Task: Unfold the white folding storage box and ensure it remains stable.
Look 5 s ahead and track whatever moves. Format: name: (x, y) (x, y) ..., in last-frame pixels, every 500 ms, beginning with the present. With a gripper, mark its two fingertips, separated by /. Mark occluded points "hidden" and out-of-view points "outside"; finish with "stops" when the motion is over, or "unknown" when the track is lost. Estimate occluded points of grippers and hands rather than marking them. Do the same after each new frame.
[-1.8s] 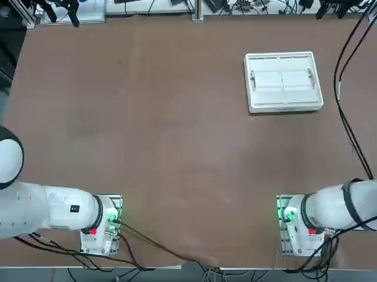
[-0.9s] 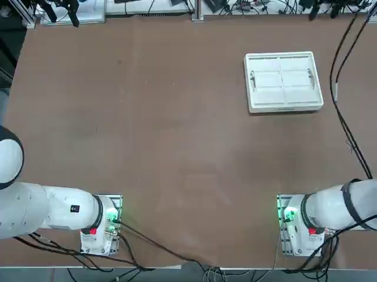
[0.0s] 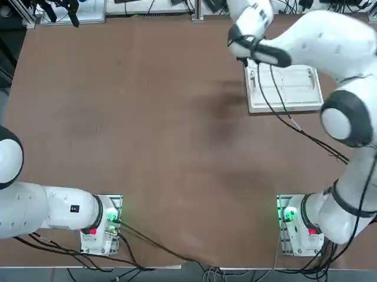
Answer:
white folding storage box: (283, 82) (283, 82) (283, 82) (283, 82) (283, 82) (283, 82) (283, 82) (284, 82) (285, 80) (287, 77) (289, 73)
right gripper: (250, 61)/(260, 53) (246, 70)/(256, 60) (245, 78)/(254, 68) (245, 80)/(254, 72) (246, 81)/(254, 74) (247, 82)/(253, 77) (247, 82)/(252, 78) (248, 81)/(252, 78) (250, 78)/(254, 75) (253, 72)/(256, 69) (255, 65)/(258, 61)

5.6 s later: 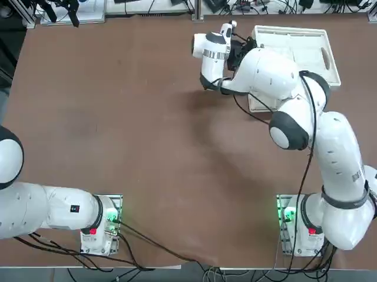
right gripper: (258, 56)/(260, 52) (260, 53)/(262, 49) (262, 49)/(263, 46) (263, 49)/(264, 46) (263, 50)/(264, 46) (263, 50)/(264, 46) (263, 50)/(265, 47) (263, 51)/(265, 47) (263, 51)/(264, 47) (263, 54)/(264, 44) (262, 56)/(264, 38)

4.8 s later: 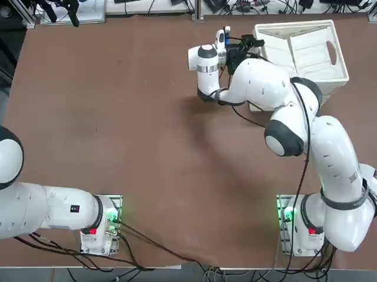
right gripper: (263, 58)/(265, 42) (260, 53)/(263, 34) (254, 52)/(260, 34) (260, 40)/(266, 29) (271, 31)/(274, 27) (273, 46)/(276, 43) (269, 58)/(272, 56) (263, 65)/(266, 62) (260, 64)/(262, 61) (262, 65)/(263, 62) (281, 71)/(284, 69)

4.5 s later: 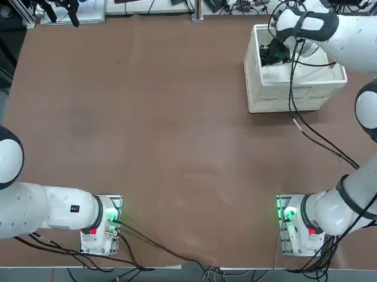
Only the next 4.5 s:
right gripper: (262, 65)/(263, 62) (281, 71)/(284, 69) (298, 75)/(302, 74) (310, 77)/(313, 76) (309, 73)/(313, 72) (309, 69)/(312, 67) (309, 49)/(317, 47) (310, 23)/(323, 21) (313, 18)/(334, 16) (316, 15)/(336, 14)

